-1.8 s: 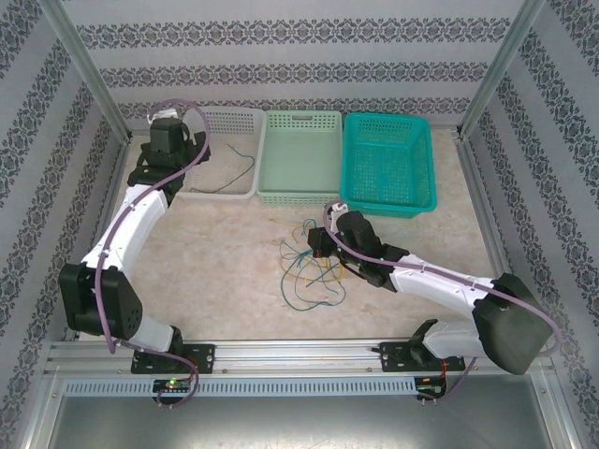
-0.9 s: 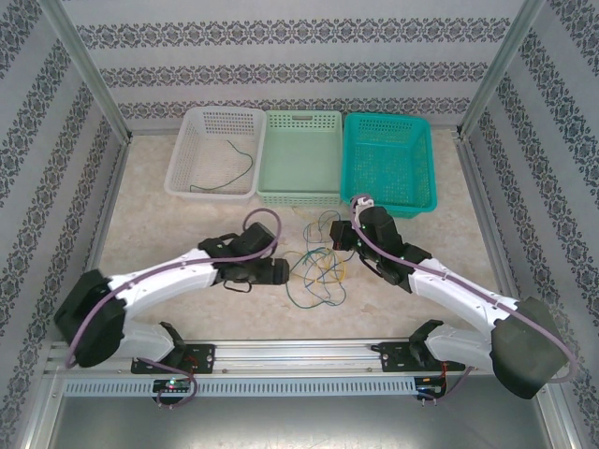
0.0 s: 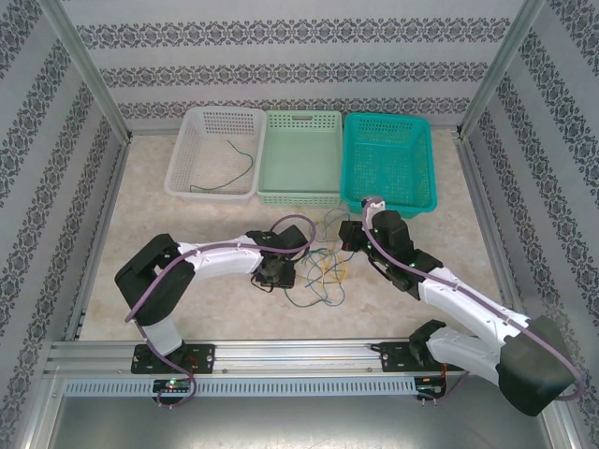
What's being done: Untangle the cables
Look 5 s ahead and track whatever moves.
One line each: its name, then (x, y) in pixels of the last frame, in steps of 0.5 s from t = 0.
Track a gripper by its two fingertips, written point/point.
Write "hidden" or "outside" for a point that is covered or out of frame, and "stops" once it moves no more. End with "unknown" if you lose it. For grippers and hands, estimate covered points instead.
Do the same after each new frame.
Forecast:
green cable: (311, 281) (299, 279) (269, 241) (264, 229) (274, 235) (279, 238) (280, 238) (292, 229) (311, 228) (285, 206) (249, 179)
light blue cable: (330, 234) (335, 237) (328, 243) (324, 246) stops
light blue cable: (319, 277) (318, 280) (314, 280) (310, 280) stops
robot's left gripper: (277, 283)/(286, 283) (273, 278)/(273, 278) (238, 233)/(238, 233) (236, 223)/(236, 223) (256, 227)/(256, 227) (266, 234)/(266, 234) (266, 234)/(266, 234) (274, 240)/(274, 240) (293, 251)/(293, 251) (264, 220)/(264, 220) (212, 158)/(212, 158)
robot's right gripper: (342, 224)/(342, 224) (347, 227)/(348, 227) (350, 235)/(350, 235) (326, 230)/(352, 226) (317, 228)/(339, 216) (303, 225)/(322, 209) (311, 212)/(313, 210) (329, 196)/(330, 195) (358, 186)/(359, 186) (353, 180)/(381, 180) (358, 199)/(386, 200)

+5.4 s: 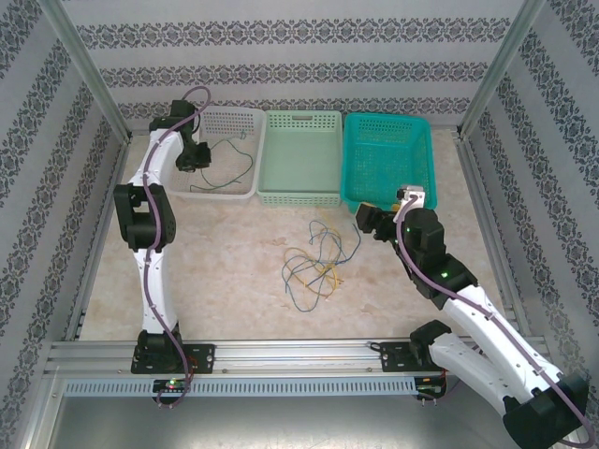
light blue cable: (323, 245) (323, 245) (323, 245) (323, 245) (326, 231) (318, 185) (313, 156) (309, 132) (306, 139) (302, 157) (303, 157)
robot's left gripper: (199, 167)/(202, 166) (182, 160)/(214, 155) (209, 194)/(239, 189) (215, 198)/(243, 193) (217, 198)/(244, 192) (226, 199)/(253, 195) (233, 199)/(260, 195) (232, 208)/(259, 204) (229, 213)/(256, 209) (225, 216)/(253, 212) (231, 218)/(260, 215)
robot's right gripper: (364, 205)/(391, 207) (354, 229)/(379, 230) (330, 241)/(353, 232) (331, 231)/(340, 226) (338, 208)/(338, 208) (347, 165)/(348, 165) (342, 116)/(342, 116) (331, 93)/(331, 93) (314, 105)/(319, 106) (311, 153)/(334, 154) (318, 220)/(336, 217)

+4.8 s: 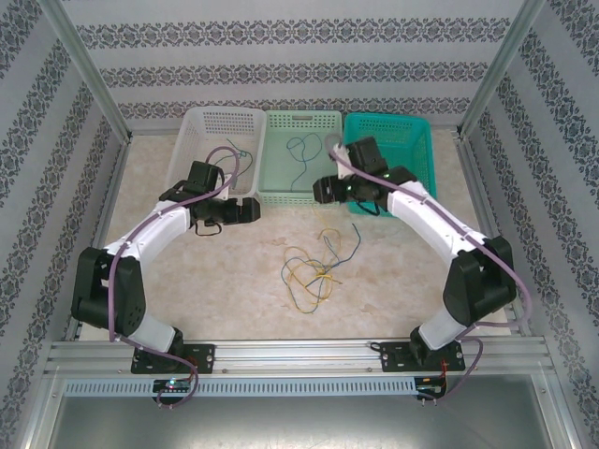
light blue cable: (306, 277) (306, 276) (307, 268) (305, 257) (302, 257) (298, 256) (299, 256) (299, 254) stops
dark blue cable: (339, 258) (339, 257) (336, 252) (317, 245) (314, 246) (308, 248) (308, 249) (309, 246) (307, 239) (315, 238) (324, 236)
yellow cable: (319, 263) (319, 261) (317, 247) (321, 219) (319, 217) (321, 215) (324, 213) (328, 208) (369, 214) (386, 214) (402, 213)
yellow cable: (310, 274) (309, 273) (310, 269) (315, 262) (309, 259) (307, 259) (304, 256) (302, 255) (301, 246) (306, 250) (311, 254)
robot's left gripper: (228, 217)/(256, 214) (232, 217)/(260, 215) (239, 217)/(268, 217) (272, 207)/(299, 215) (295, 213)/(318, 222) (307, 214)/(327, 217) (314, 211)/(331, 211) (324, 212)/(328, 212) (314, 209)/(315, 209) (315, 206)/(316, 206) (300, 207)/(318, 202)
robot's right gripper: (317, 192)/(336, 189) (319, 226)/(332, 224) (321, 204)/(322, 204) (319, 190)/(320, 190) (321, 186)/(322, 186) (322, 188)/(322, 187) (325, 188)/(326, 188) (331, 189)/(332, 189) (381, 202)/(381, 202) (412, 214)/(413, 214) (406, 200)/(407, 200)

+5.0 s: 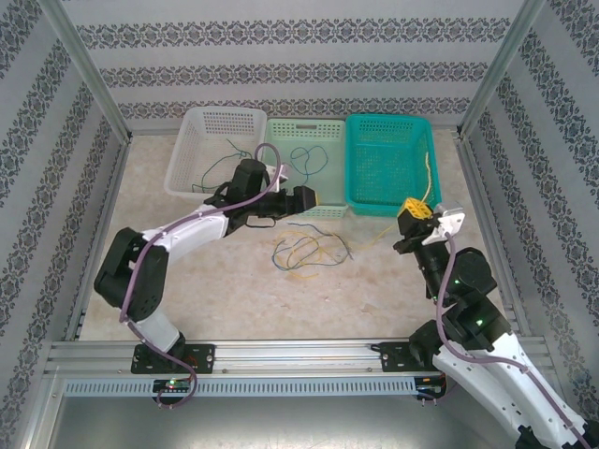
dark blue cable: (324, 236) (326, 237) (320, 250) (321, 250) (318, 249) (313, 255) (311, 256) stops
yellow cable: (402, 213) (414, 196) (411, 191) (416, 188) (426, 182) (449, 195) (436, 184) (421, 181) (406, 183) (393, 185) (393, 187)
robot's left gripper: (300, 208)/(318, 202) (289, 221)/(310, 221) (307, 231)/(326, 238) (311, 230)/(329, 236) (327, 229)/(344, 236) (331, 227)/(331, 227) (321, 227)/(321, 227) stops
robot's right gripper: (406, 200)/(406, 200) (416, 185)/(417, 185) (409, 170)/(410, 170) (422, 168)/(423, 168) (436, 164)/(437, 164) (469, 172)/(470, 172) (487, 175)/(487, 176) (450, 152)/(451, 152) (436, 135)/(436, 136) (407, 163)/(423, 175) (414, 148)/(441, 166)

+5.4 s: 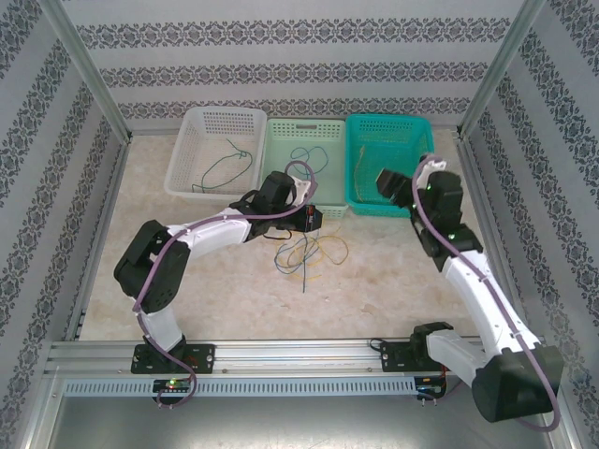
light blue cable: (296, 250) (301, 247) (310, 239) (315, 232) (301, 223) (287, 214) (262, 177) (190, 96) (238, 91) (242, 97) (249, 90)
dark blue cable: (306, 257) (301, 253) (308, 246) (315, 247) (332, 240) (346, 236) (344, 246) (348, 254) stops
yellow cable: (314, 254) (315, 254) (320, 250) (324, 249) (345, 255) (358, 261) (350, 266) stops
robot's left gripper: (322, 221)/(323, 221) (323, 206)/(323, 207) (321, 202)/(322, 202) (314, 200)/(314, 200) (254, 183)/(254, 183) (221, 173)/(221, 173) (199, 104)/(200, 104) (172, 1)/(172, 1) (233, 10)/(233, 10) (226, 0)/(227, 0) outside
robot's right gripper: (385, 172)/(406, 179) (338, 228)/(356, 234) (323, 229)/(340, 237) (325, 226)/(326, 226) (354, 200)/(355, 200) (383, 207)/(383, 208) (380, 230)/(381, 230) (384, 242)/(384, 242) stops

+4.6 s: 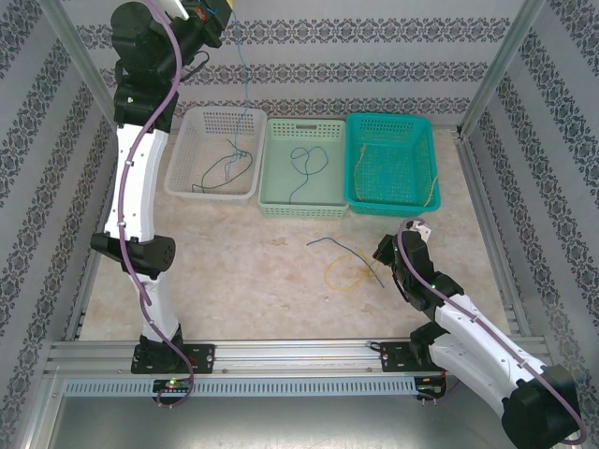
light blue cable: (239, 98) (249, 88) (255, 88) (266, 101) (277, 114) (285, 130) (288, 148) (291, 166) (292, 174) stops
dark blue cable: (349, 255) (349, 255) (349, 255) (350, 255) (351, 255) (351, 254) (351, 254) (351, 254) (344, 257) (333, 263) (321, 268)
yellow cable: (352, 268) (352, 268) (352, 268) (352, 268) (352, 268) (352, 267) (353, 267) (354, 266) (354, 263) (354, 258) (355, 253)
robot's left gripper: outside outside outside outside (257, 6)/(257, 6) (275, 43)/(275, 42) (283, 100)/(286, 100) (281, 136)/(304, 131) (273, 145)/(301, 149) (300, 181)/(323, 193) (324, 198)/(339, 208)
robot's right gripper: (387, 239)/(387, 239) (386, 241)/(387, 241) (387, 239)/(388, 239) (387, 239)/(388, 240) (388, 238)/(389, 238) (389, 239)/(389, 239) (389, 239)/(389, 239) (389, 240)/(390, 240) (384, 216)/(385, 217) (378, 200)/(378, 200) (367, 194)/(367, 194)

